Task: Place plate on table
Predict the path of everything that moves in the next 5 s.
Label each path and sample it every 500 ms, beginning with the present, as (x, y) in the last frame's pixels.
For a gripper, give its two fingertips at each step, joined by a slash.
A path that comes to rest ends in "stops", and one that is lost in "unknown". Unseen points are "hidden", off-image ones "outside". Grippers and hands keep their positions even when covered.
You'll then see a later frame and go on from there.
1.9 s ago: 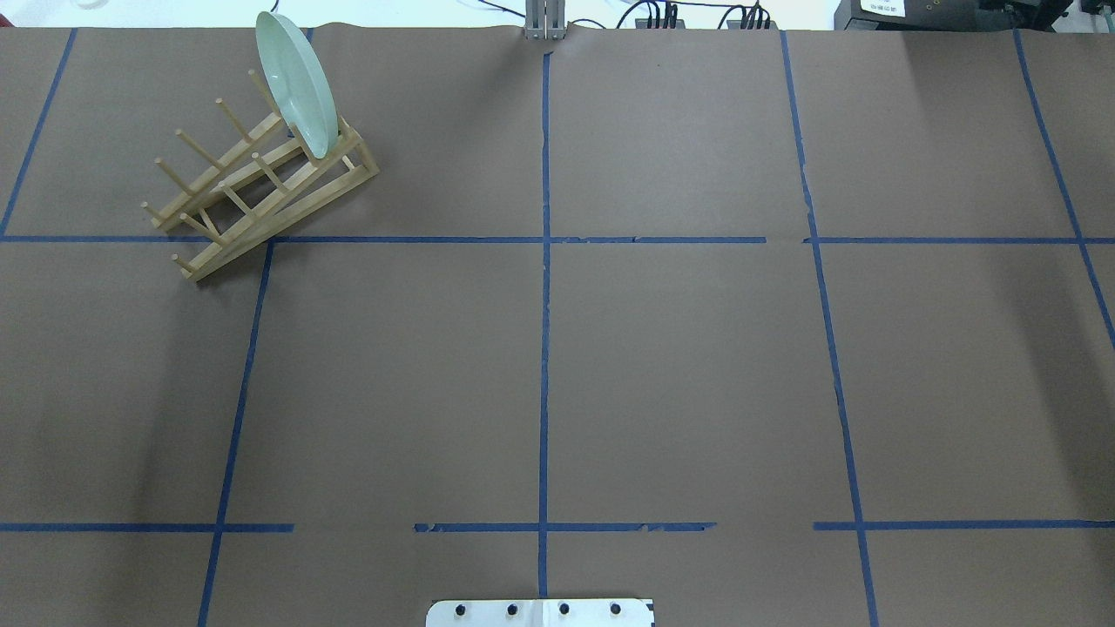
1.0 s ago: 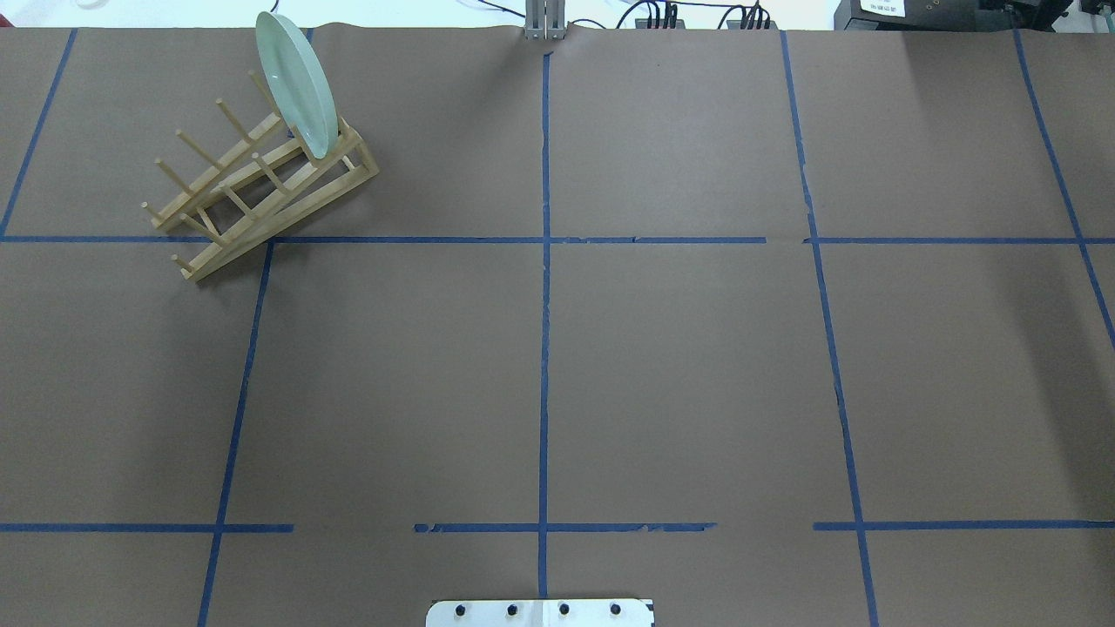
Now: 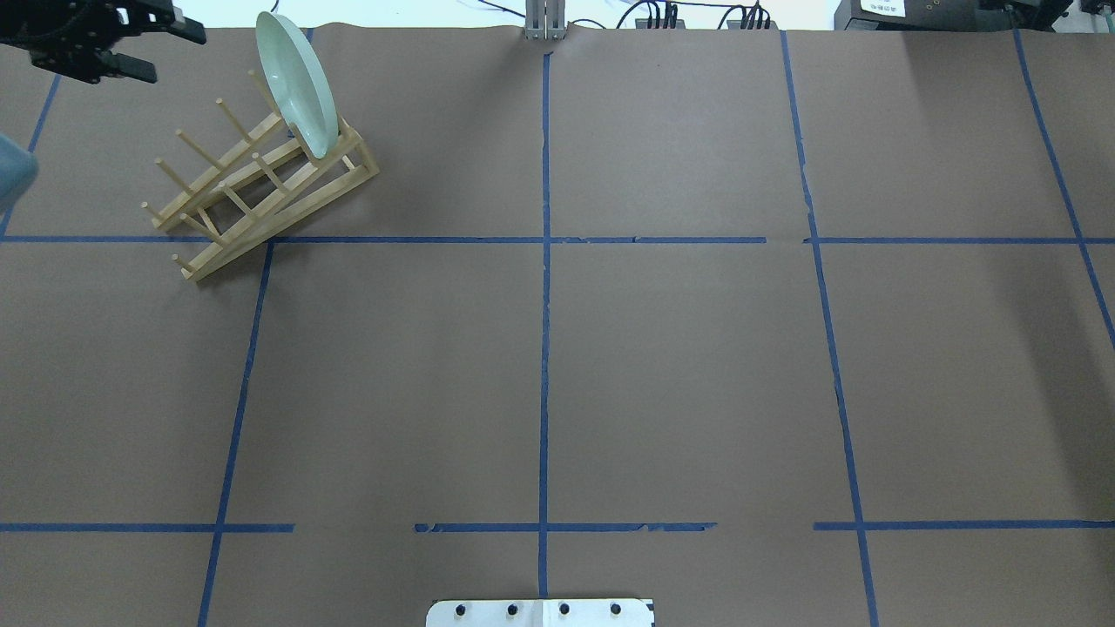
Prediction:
pale green plate: (296, 84) (296, 84) (296, 84) (293, 71) (286, 48) (280, 24) (283, 11) (295, 5) (335, 39) (376, 197) (365, 271)
wooden dish rack: (263, 186) (263, 186) (263, 186) (269, 182) (280, 175) (291, 167) stops
robot's left gripper: (156, 73)/(203, 39) (269, 77)/(302, 19) (290, 75)/(318, 24) (305, 63)/(315, 45) (306, 48)/(310, 41) (284, 9)/(287, 2) outside outside (383, 57)/(393, 56) (407, 236)/(416, 239) (407, 309)/(415, 313)

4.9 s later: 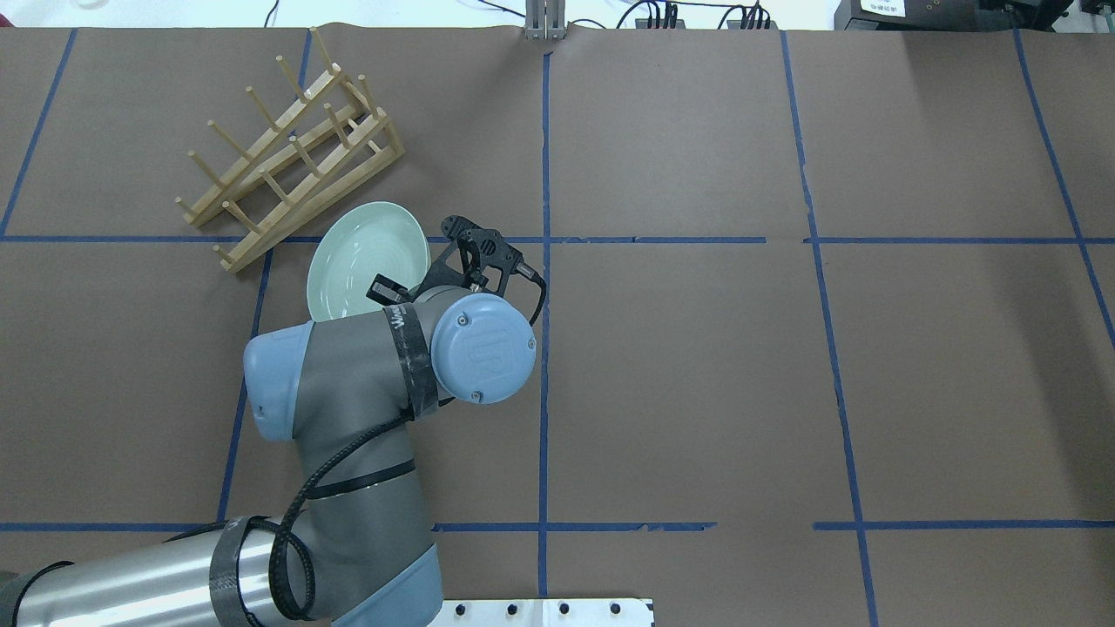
pale green plate: (368, 265) (355, 298) (349, 303) stops
robot's left gripper: (409, 303)/(417, 307) (377, 306)/(407, 327) (369, 272)/(426, 315) (307, 135)/(370, 194) (143, 17)/(205, 79) outside/(50, 95) outside outside outside outside outside

